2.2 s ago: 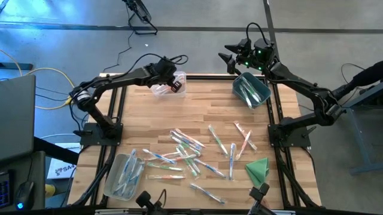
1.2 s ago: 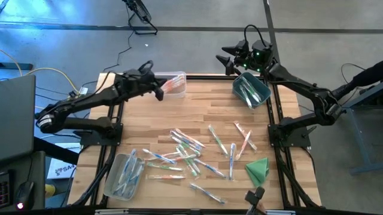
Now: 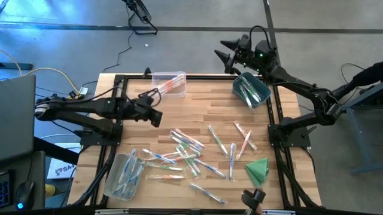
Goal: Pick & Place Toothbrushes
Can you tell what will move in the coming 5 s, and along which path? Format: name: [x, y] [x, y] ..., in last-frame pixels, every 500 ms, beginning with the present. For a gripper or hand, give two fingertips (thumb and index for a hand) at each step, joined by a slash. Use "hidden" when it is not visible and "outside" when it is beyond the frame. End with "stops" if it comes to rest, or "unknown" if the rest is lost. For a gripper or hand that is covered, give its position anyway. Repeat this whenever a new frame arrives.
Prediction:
hand on the right: outside outside [355, 8]/[350, 10] [346, 18]/[341, 20] [331, 59]/[325, 61] [336, 129]/[332, 133] outside outside outside outside outside
robot's left gripper: [162, 113]/[162, 113] [153, 124]/[153, 124] [155, 130]/[155, 130] [155, 133]/[155, 133] [156, 131]/[156, 131] [157, 143]/[157, 143] [159, 152]/[159, 152] [158, 151]/[157, 157] [158, 152]/[157, 158] [160, 152]/[159, 158] [162, 155]/[162, 160]
robot's right gripper: [215, 50]/[220, 42] [218, 43]/[225, 35] [217, 45]/[224, 38] [218, 47]/[225, 40] [218, 48]/[225, 41] [218, 51]/[224, 44] stops

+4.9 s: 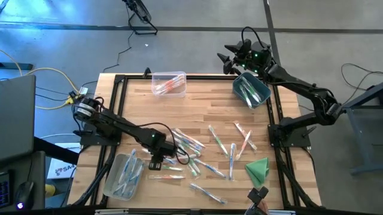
blue wrapped toothbrush: [159, 156] [159, 156] [159, 157] [158, 158] [158, 159] [154, 155] [154, 142] [154, 131] [162, 116] [160, 107] [148, 118]
robot's left gripper: [161, 154]/[161, 159] [162, 155]/[161, 160] [161, 159]/[161, 160] [161, 159]/[161, 159] [161, 159]/[161, 160] [158, 156]/[158, 156] [158, 142]/[158, 142] [158, 131]/[158, 131] [165, 115]/[165, 115] [163, 105]/[163, 105] [150, 115]/[150, 115]

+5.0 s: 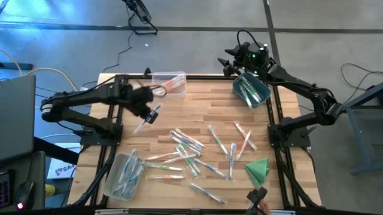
blue wrapped toothbrush: [148, 118] [144, 145] [138, 156] [131, 163] [126, 168] [125, 170] [125, 171] [125, 173] stops
robot's left gripper: [150, 115]/[150, 115] [146, 141]/[146, 141] [143, 162]/[143, 162] [134, 160]/[134, 160] [125, 167]/[125, 167] [126, 167]/[126, 168] [123, 169]/[127, 171] [123, 170]/[128, 172] [133, 160]/[137, 162] [143, 144]/[147, 147] [149, 126]/[152, 129]

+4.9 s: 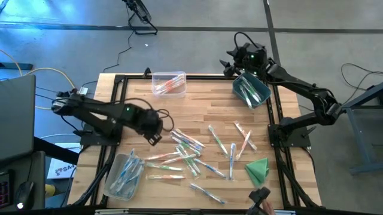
hand on the left: [260, 208]/[265, 201] [261, 210]/[265, 203] [259, 213]/[262, 209] outside outside outside outside outside outside outside outside
robot's left gripper: [149, 129]/[152, 133] [152, 107]/[153, 109] [152, 85]/[152, 85] [157, 81]/[157, 81] [142, 79]/[142, 79] [130, 82]/[130, 82] stops
robot's right gripper: [220, 61]/[226, 53] [221, 68]/[228, 61] [220, 75]/[226, 69] [216, 79]/[220, 72] [214, 79]/[219, 72] [208, 90]/[212, 83] [204, 105]/[207, 97] [205, 109]/[208, 101] [205, 114]/[210, 107] [207, 126]/[214, 120] [209, 132]/[215, 126]

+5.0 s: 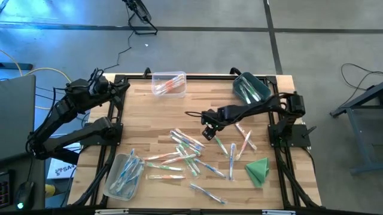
green wrapped toothbrush: [218, 141] [218, 141] [218, 141] [220, 137] [215, 129] [213, 108] [223, 90] [237, 85] [245, 87] [249, 91] [251, 93]
blue wrapped toothbrush: [232, 161] [232, 161] [232, 161] [238, 153] stops
robot's right gripper: [209, 132]/[215, 126] [208, 130]/[212, 127] [208, 132]/[211, 129] [209, 132]/[209, 131] [202, 122]/[202, 122] [204, 99]/[204, 98] [218, 78]/[218, 78] [234, 70]/[234, 69] [243, 73]/[244, 73] [241, 83]/[241, 83] [240, 85]/[240, 85]

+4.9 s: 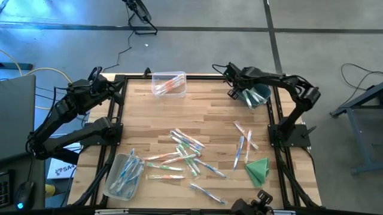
robot's right gripper: [240, 86]/[240, 86] [238, 89]/[239, 87] [241, 85]/[245, 81] [240, 87]/[243, 83] [234, 91]/[236, 88] [227, 94]/[230, 92] [223, 108]/[224, 107] [232, 118]/[233, 117] [239, 127]/[239, 127] [244, 135]/[244, 135] [255, 133]/[256, 133]

